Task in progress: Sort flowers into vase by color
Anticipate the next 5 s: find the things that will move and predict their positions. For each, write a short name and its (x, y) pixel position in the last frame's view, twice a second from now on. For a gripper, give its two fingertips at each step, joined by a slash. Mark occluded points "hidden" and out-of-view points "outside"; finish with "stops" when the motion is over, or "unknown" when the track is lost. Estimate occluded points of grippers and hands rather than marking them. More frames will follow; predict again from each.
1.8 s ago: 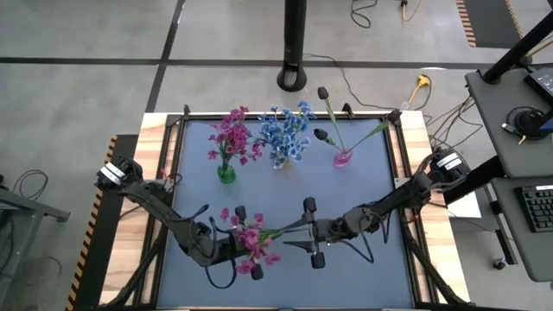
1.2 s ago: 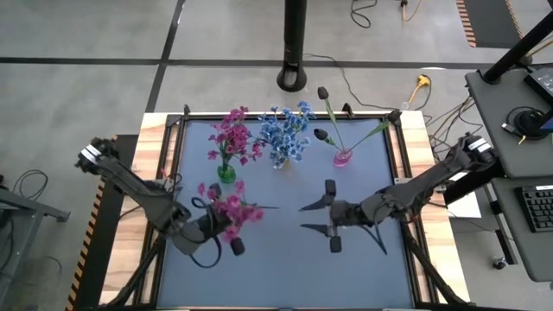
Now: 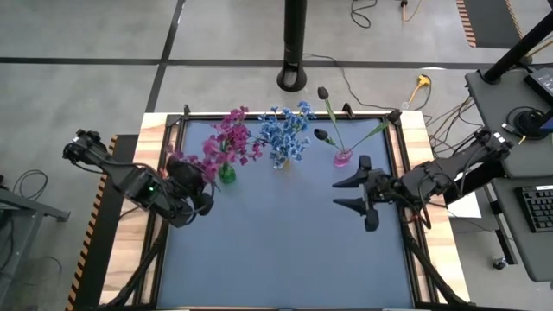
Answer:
magenta flower stem: (195, 163) (193, 155) (192, 153) (192, 152) (193, 152) (193, 152) stops
robot's left gripper: (213, 175)/(213, 175) (210, 160)/(210, 160) stops

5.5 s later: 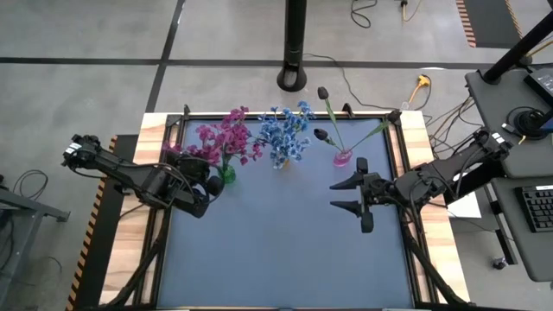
magenta flower stem: (236, 146) (238, 143) (238, 143) (238, 143) (238, 143) (237, 143) (230, 144) (227, 145) (225, 145) (217, 146) (213, 146)

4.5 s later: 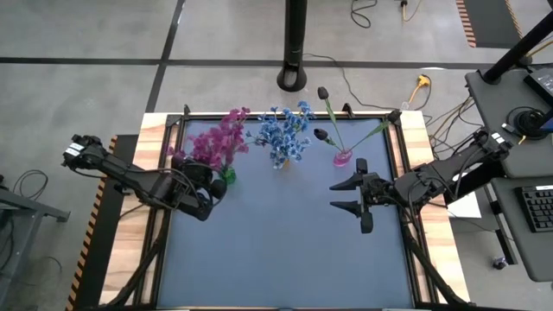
magenta flower stem: (217, 146) (213, 146) (205, 147) (205, 147) (207, 151) (210, 157) (211, 162) (212, 166) stops
robot's left gripper: (214, 161)/(215, 161) (214, 161)/(215, 162) (215, 163)/(215, 164) (215, 163)/(217, 164) (215, 163)/(223, 168) (210, 165)/(219, 173) (195, 165)/(203, 174) (194, 157)/(200, 167) (183, 191)/(182, 208) (166, 250)/(162, 266) (181, 261)/(180, 268)
robot's right gripper: (330, 202)/(330, 190) (330, 202)/(330, 190) (330, 202)/(330, 190) (330, 202)/(330, 190) (330, 202)/(330, 190) (330, 202)/(330, 190) (330, 202)/(330, 190) (330, 203)/(330, 190) (345, 215)/(343, 201) (356, 209)/(353, 196) (363, 205)/(360, 192)

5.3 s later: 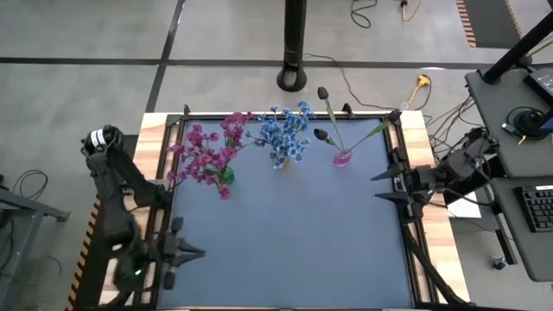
robot's left gripper: (202, 255)/(202, 256) (212, 251)/(212, 251) (205, 234)/(205, 234) (202, 230)/(202, 230) stops
robot's right gripper: (367, 202)/(364, 188) (366, 203)/(363, 190) (368, 206)/(364, 193) (372, 205)/(368, 193) (354, 198)/(353, 191) stops

